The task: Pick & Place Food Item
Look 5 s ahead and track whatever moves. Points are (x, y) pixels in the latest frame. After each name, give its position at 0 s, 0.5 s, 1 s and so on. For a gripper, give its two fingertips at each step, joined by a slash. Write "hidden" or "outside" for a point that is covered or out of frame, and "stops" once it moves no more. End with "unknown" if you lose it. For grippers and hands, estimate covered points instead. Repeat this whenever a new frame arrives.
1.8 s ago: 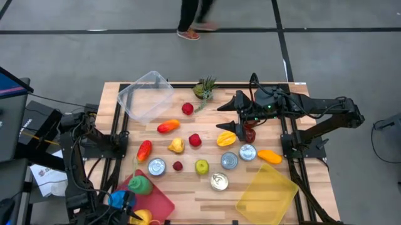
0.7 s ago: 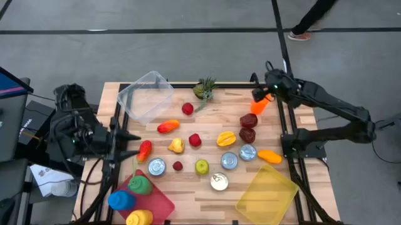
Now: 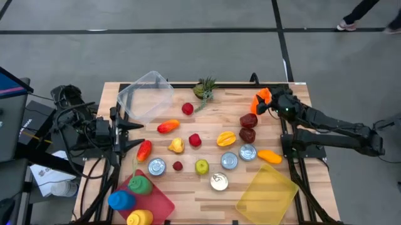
orange squeeze bottle: (261, 101) (261, 101) (261, 101) (261, 101) (261, 101) (256, 101) (233, 107) (210, 118) (195, 130) (193, 134) (193, 134)
robot's left gripper: (144, 126)/(145, 139) (143, 124)/(145, 136) (143, 124)/(145, 136) (143, 121)/(145, 133) (142, 120)/(145, 132) (142, 120)/(145, 132) (148, 114)/(151, 125) (180, 112)/(180, 123) (193, 124)/(191, 135) (196, 127)/(194, 137) (196, 126)/(195, 136)
robot's right gripper: (256, 95)/(268, 90) (258, 96)/(271, 91) (256, 100)/(270, 93) (255, 96)/(269, 91) (256, 94)/(266, 91) (256, 92)/(264, 89) (236, 93)/(242, 87) (204, 116)/(206, 107) (190, 132)/(191, 121) stops

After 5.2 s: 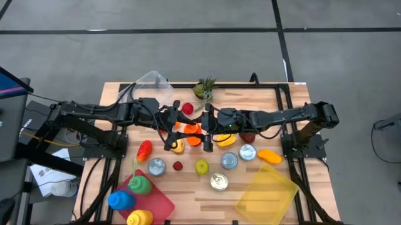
orange squeeze bottle: (193, 134) (193, 134) (194, 134) (194, 135) (192, 135) (180, 158) (177, 166) (174, 169) (164, 184) (156, 196) (155, 202)
robot's left gripper: (196, 124)/(195, 134) (196, 122)/(195, 132) (197, 125)/(196, 133) (196, 128)/(196, 131) (189, 124)/(189, 127) (169, 148)/(168, 152) (169, 154)/(168, 158) (169, 157)/(167, 161) (163, 176)/(161, 179) (159, 195)/(157, 198) (157, 200)/(155, 203)
robot's right gripper: (188, 134)/(189, 124) (188, 134)/(189, 124) (188, 134)/(189, 124) (188, 135)/(189, 124) (195, 130)/(196, 117) (241, 105)/(242, 97) (257, 113)/(257, 112) (256, 131)/(256, 131) (253, 133)/(253, 133) stops

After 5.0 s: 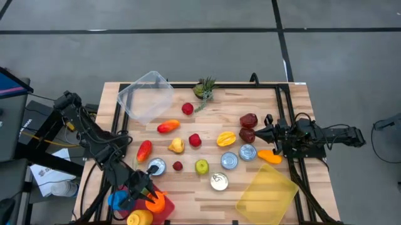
robot's left gripper: (157, 200)/(155, 203) (158, 200)/(156, 203) (157, 202)/(155, 205) (158, 202)/(156, 205) (158, 201)/(155, 205) (160, 198)/(153, 209) (159, 199)/(151, 209) (158, 170)/(151, 183) (158, 120)/(161, 128) (152, 132)/(158, 141) (137, 138)/(146, 146)

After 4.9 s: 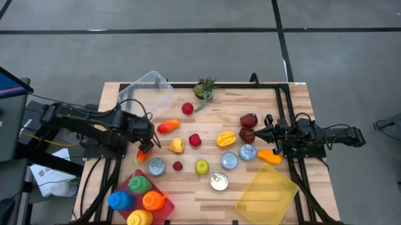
red-orange mango: (144, 151) (144, 151) (143, 151) (144, 151) (151, 152) (164, 145) (160, 128) (148, 105) (157, 80) (150, 80) (151, 89)
robot's left gripper: (138, 137)/(147, 145) (136, 143)/(145, 150) (137, 148)/(147, 154) (139, 150)/(148, 155) (145, 153)/(152, 157) (174, 148)/(176, 150) (160, 127)/(146, 127) (167, 106)/(160, 115) (152, 74)/(161, 81) (144, 81)/(151, 87) (148, 88)/(154, 94)

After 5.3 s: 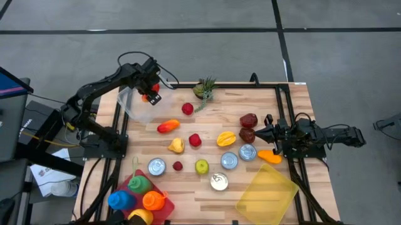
red-orange mango: (150, 92) (155, 99) (150, 103) (150, 101) (150, 101) (150, 100) (149, 100) (149, 100) (149, 100) hidden (149, 100)
red-orange mango: (169, 126) (169, 126) (169, 126) (169, 126) (169, 126) (169, 126) (165, 130) (164, 132) (168, 130) (181, 125) (193, 121)
robot's left gripper: (148, 91)/(153, 97) (148, 90)/(155, 99) (156, 94)/(161, 105) (169, 118)/(174, 130) (171, 120)/(174, 132) (171, 120)/(174, 131) (169, 125)/(173, 135) (169, 128)/(172, 136) (174, 123)/(179, 130) (186, 115)/(191, 121) (197, 107)/(198, 113)

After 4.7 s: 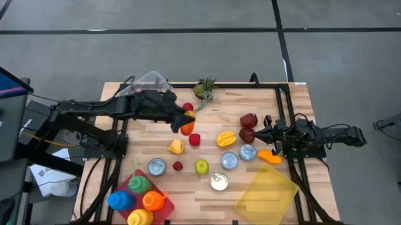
red-orange mango: hidden (149, 100) (149, 100) (149, 100) (149, 100) hidden (149, 100) (149, 100) (151, 104) (152, 111) (150, 114)
red-orange mango: (188, 123) (196, 119) (197, 120) (197, 127) (188, 119) (176, 90) (165, 86) (147, 88) (151, 94) (148, 99) hidden
robot's left gripper: (192, 113)/(196, 118) (199, 107)/(200, 113) (200, 102)/(198, 109) (201, 114)/(199, 121) (201, 114)/(196, 120) (170, 68)/(159, 77) (154, 72)/(162, 76) (151, 78)/(159, 82) (156, 83)/(165, 88) (174, 86)/(182, 91) (182, 122)/(188, 131)

